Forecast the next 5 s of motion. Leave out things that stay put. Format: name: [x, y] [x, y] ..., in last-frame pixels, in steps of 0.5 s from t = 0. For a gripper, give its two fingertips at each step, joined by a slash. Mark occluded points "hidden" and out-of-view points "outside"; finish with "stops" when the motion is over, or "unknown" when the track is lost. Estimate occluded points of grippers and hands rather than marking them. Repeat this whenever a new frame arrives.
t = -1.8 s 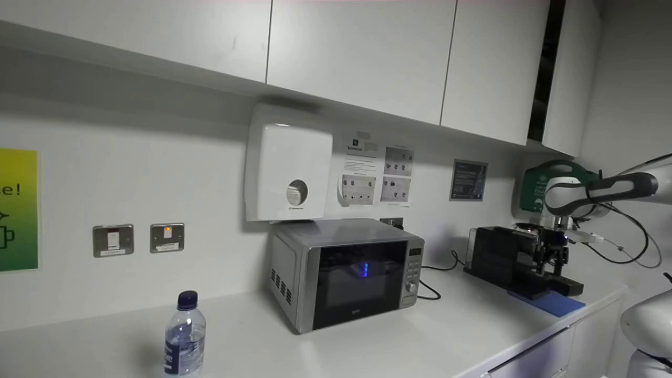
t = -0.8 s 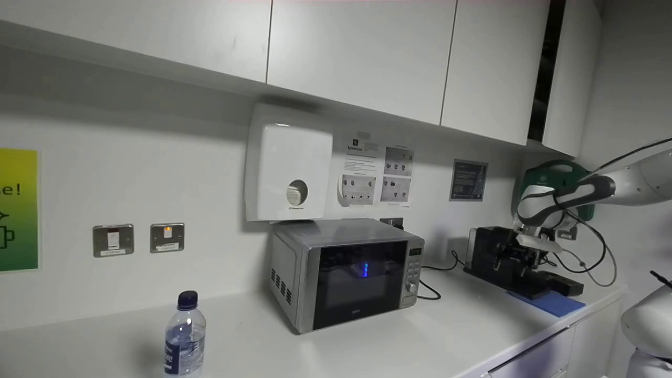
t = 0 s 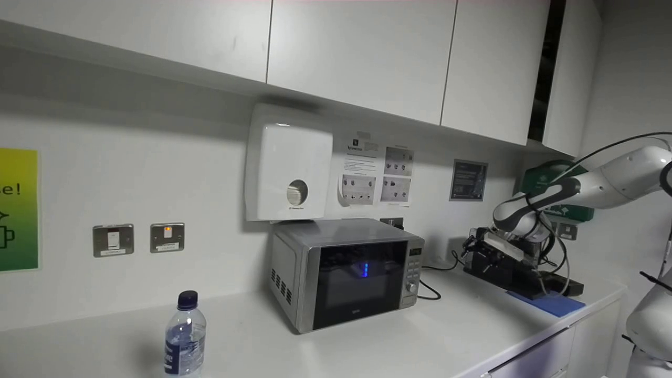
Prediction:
gripper: [482, 269]/[463, 258] [464, 261]/[448, 246] [449, 253]/[435, 237] [437, 244]/[425, 228] [427, 241]/[416, 225] [418, 242]/[408, 226] [413, 239]/[403, 223] [410, 234]/[402, 219] [406, 231]/[403, 226] stops

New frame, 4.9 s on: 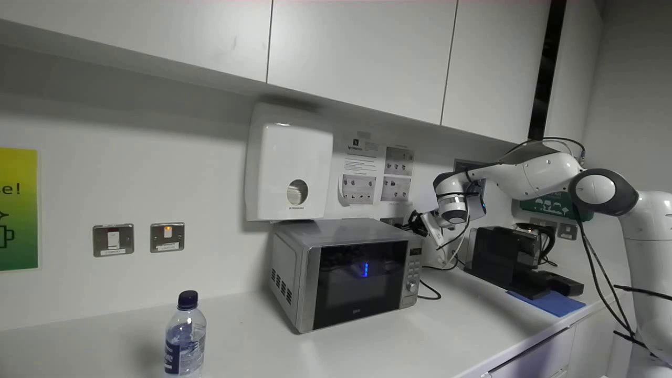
gripper: [404, 229]/[404, 229] [404, 230]/[404, 230] [404, 230]/[404, 230] [403, 229]/[403, 229] [402, 228]/[402, 228] [401, 227]/[401, 226] [397, 228]/[397, 228] [394, 226]/[394, 226] stops

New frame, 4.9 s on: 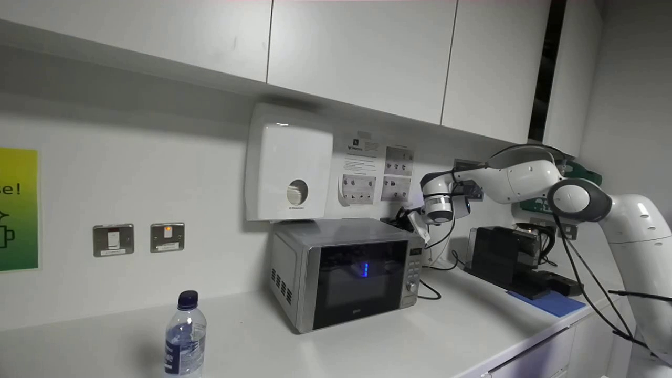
gripper: [392, 224]/[392, 224] [392, 225]/[392, 225] [392, 225]/[392, 225] [392, 225]/[392, 225] [393, 233]/[393, 233] [393, 235]/[393, 235] [395, 236]/[395, 236] [402, 235]/[401, 235] [409, 230]/[409, 230] [420, 248]/[420, 248] [431, 241]/[431, 241]

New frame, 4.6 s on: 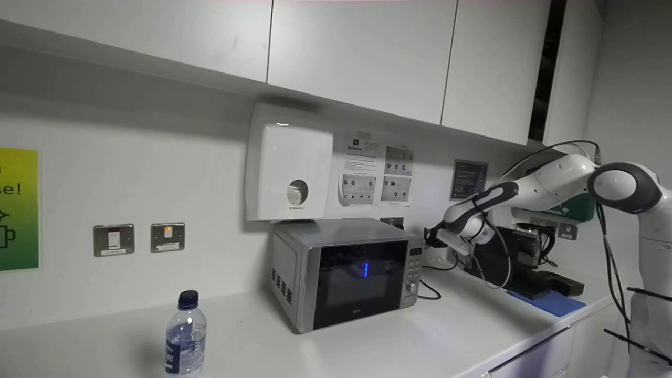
gripper: [423, 248]/[423, 248] [434, 240]/[433, 240] [445, 240]/[445, 240] [459, 248]/[459, 248] [472, 253]/[472, 253] [474, 252]/[474, 252] [473, 257]/[473, 257] [470, 259]/[469, 259] stops

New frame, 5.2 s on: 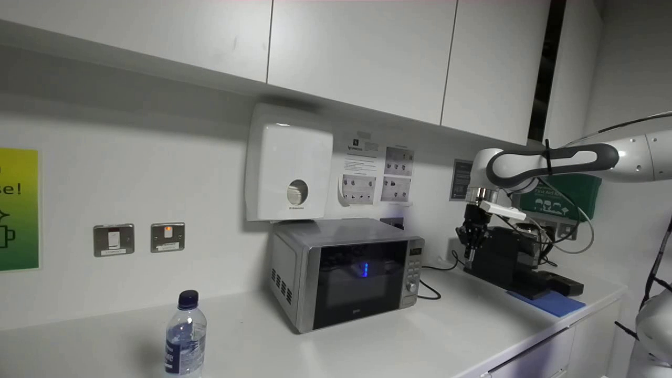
gripper: [468, 260]/[468, 260] [468, 260]/[468, 260] [468, 260]/[468, 260] [472, 263]/[465, 262] [479, 270]/[458, 269] [481, 272]/[457, 273] [474, 274]/[451, 277] [459, 271]/[437, 272] [451, 271]/[430, 272] [441, 275]/[431, 276] [435, 276]/[435, 276]

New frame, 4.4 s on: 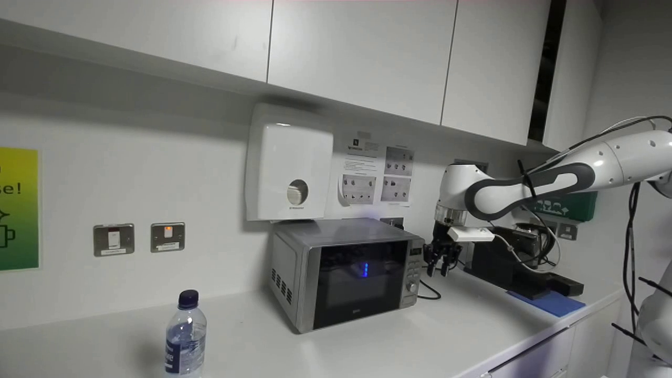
gripper: [443, 274]/[430, 275] [435, 276]/[435, 276] [435, 277]/[435, 277] [438, 281]/[438, 281] [442, 285]/[442, 285] [443, 284]/[443, 284] [443, 284]/[443, 284] [443, 284]/[442, 284] [439, 281]/[438, 282] [433, 282]/[433, 282] [429, 280]/[429, 280]

